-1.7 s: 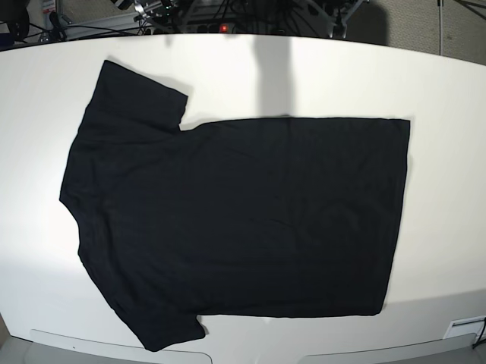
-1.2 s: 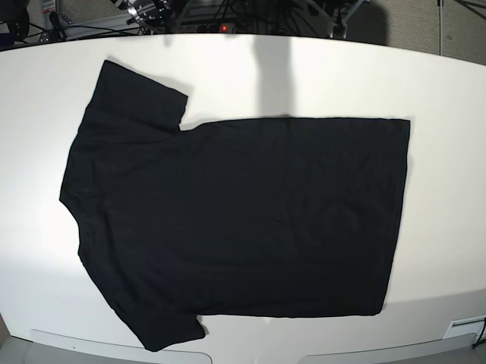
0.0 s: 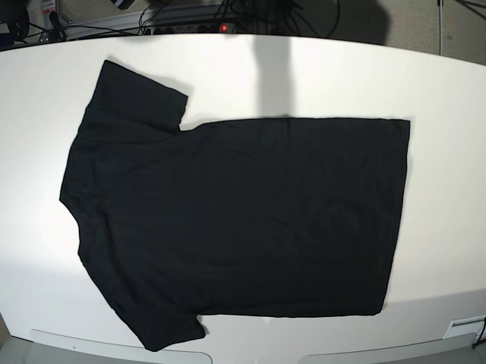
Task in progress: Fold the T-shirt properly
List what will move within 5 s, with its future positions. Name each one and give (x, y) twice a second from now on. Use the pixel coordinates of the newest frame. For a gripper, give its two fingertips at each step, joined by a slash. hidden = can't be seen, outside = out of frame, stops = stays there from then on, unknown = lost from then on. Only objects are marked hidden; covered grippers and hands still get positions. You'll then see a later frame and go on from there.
robot's left gripper: outside (380, 15)/(364, 8) (409, 102)/(398, 88) (412, 120)/(402, 99) (386, 123)/(381, 101) (394, 140)/(388, 119) (382, 122)/(382, 121) (378, 123)/(378, 122) stops
robot's right gripper: outside outside/(112, 4) (98, 55)/(84, 69) (105, 58)/(91, 72) (109, 52)/(93, 64) (109, 52)/(94, 64) (105, 52)/(90, 65) (64, 81)/(53, 98) (86, 78)/(75, 104) (84, 93)/(76, 119) (97, 84)/(93, 109)

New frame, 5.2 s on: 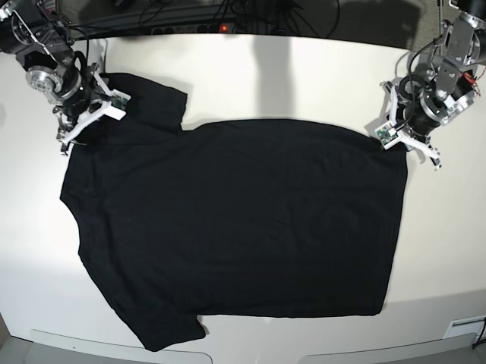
black T-shirt: (228, 212) (229, 212) (227, 196) (225, 163) (228, 186) (230, 194) (228, 195) (227, 197) (226, 196) (229, 190) (231, 185)
robot's left gripper: (378, 125)/(378, 124) (377, 125)/(376, 124) (374, 95)/(374, 94) (394, 80)/(393, 80) (399, 124)/(398, 123) (400, 147)/(399, 147) (391, 168)/(390, 167) (407, 165)/(392, 155) (382, 186)/(382, 186) (372, 164)/(372, 164) (372, 123)/(372, 123)
robot's right gripper: (111, 91)/(107, 116) (116, 98)/(116, 98) (100, 90)/(100, 91) (91, 50)/(90, 51) (87, 115)/(87, 116) (101, 145)/(100, 146) (95, 154)/(94, 154) (85, 151)/(71, 164) (82, 180)/(77, 182) (99, 156)/(99, 156) (104, 127)/(104, 127)

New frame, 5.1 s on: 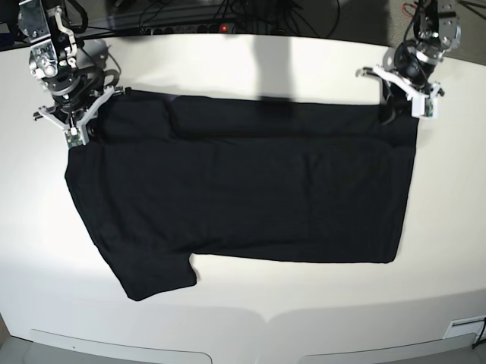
black T-shirt: (232, 184) (233, 153) (231, 139) stops
robot's left gripper: (371, 111)/(371, 111) (372, 67)/(372, 67) (389, 61)/(389, 61) (409, 114)/(409, 114) (419, 191)/(406, 189) (420, 209)/(411, 212) (396, 213)/(386, 215) (388, 213)/(388, 213) (383, 215)/(382, 215) stops
robot's right gripper: (106, 122)/(106, 122) (111, 89)/(111, 89) (87, 84)/(87, 84) (53, 125)/(53, 125) (89, 174)/(70, 184) (90, 168)/(67, 179) (90, 170)/(66, 181) (86, 192)/(63, 201) (101, 241)/(82, 246) (104, 243)/(87, 247) (123, 234)/(105, 238)

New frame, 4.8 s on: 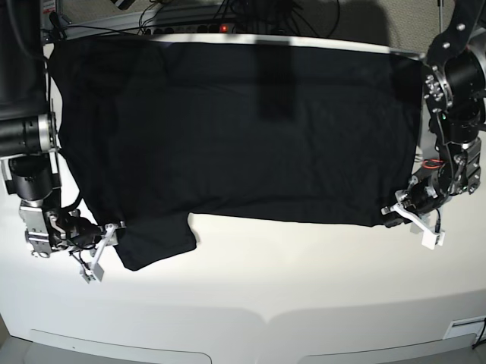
black T-shirt: (229, 137) (227, 139) (226, 140) (226, 143) (226, 145) (226, 140) (229, 124) (231, 107) (232, 100) stops
robot's left gripper: (383, 216)/(383, 217) (383, 216)/(382, 216) (383, 216)/(382, 216) (383, 216)/(382, 217) (382, 224)/(381, 224) (397, 207)/(396, 207) (401, 168)/(401, 168) (411, 125)/(410, 124) (410, 110)/(410, 110) (421, 110)/(403, 105) (421, 95)/(406, 95)
robot's right gripper: (128, 234)/(110, 239) (123, 231)/(105, 234) (115, 223)/(111, 224) (115, 233)/(114, 233) (111, 255)/(110, 255) (115, 224)/(114, 225) (74, 193)/(73, 193) (72, 146)/(71, 147) (77, 127)/(76, 127) (77, 155)/(61, 160) (73, 183)/(58, 187)

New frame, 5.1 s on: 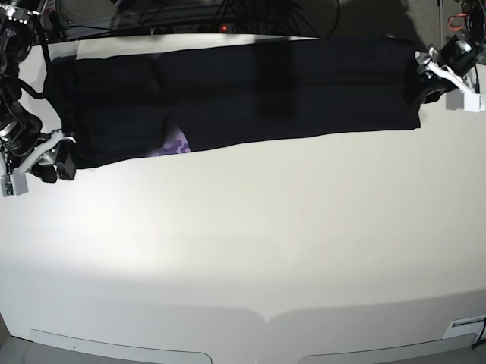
black T-shirt: (232, 99) (234, 98) (257, 102) (298, 107) (296, 109) (275, 108) (273, 108) stops
robot's left gripper: (419, 96)/(405, 97) (402, 84)/(394, 85) (425, 104)/(423, 104) (478, 127)/(476, 128) (429, 136)/(428, 136) (361, 118)/(358, 118) (335, 112)/(332, 111) (337, 120)/(324, 117) (335, 127)/(322, 121) (374, 143)/(358, 138) (369, 132)/(354, 128)
robot's right gripper: (74, 184)/(58, 188) (74, 185)/(58, 190) (92, 187)/(78, 190) (198, 145)/(185, 154) (213, 141)/(200, 153) (212, 155)/(199, 167) (212, 155)/(199, 167) (212, 157)/(198, 169) (210, 171)/(195, 183) (135, 163)/(122, 172) (118, 131)/(103, 137)

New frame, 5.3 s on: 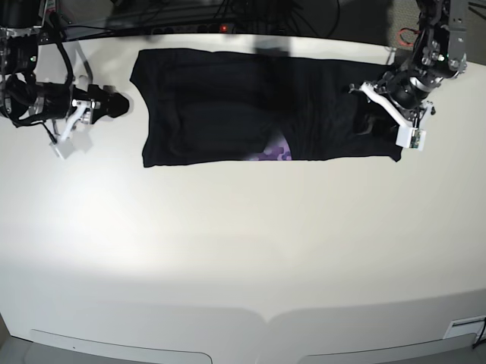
black T-shirt: (270, 107) (270, 107) (267, 108) (259, 116) (266, 128) (300, 133) (305, 130) (308, 127) (319, 126) (331, 122) (334, 121)
robot's left gripper: (369, 134)/(354, 130) (369, 133)/(354, 129) (369, 133)/(354, 129) (369, 133)/(354, 129) (378, 129)/(364, 125) (367, 131)/(353, 127) (358, 129)/(345, 125) (358, 129)/(344, 125) (358, 128)/(345, 124) (410, 147)/(395, 141) (457, 167)/(441, 164)
robot's right gripper: (126, 115)/(113, 119) (168, 114)/(155, 119) (174, 110)/(170, 112) (144, 141)/(143, 141) (207, 155)/(205, 157) (321, 150)/(320, 152) (369, 137)/(367, 139) (388, 129)/(385, 132) (430, 106)/(421, 127) (361, 211)/(345, 229) (299, 211)/(284, 227)

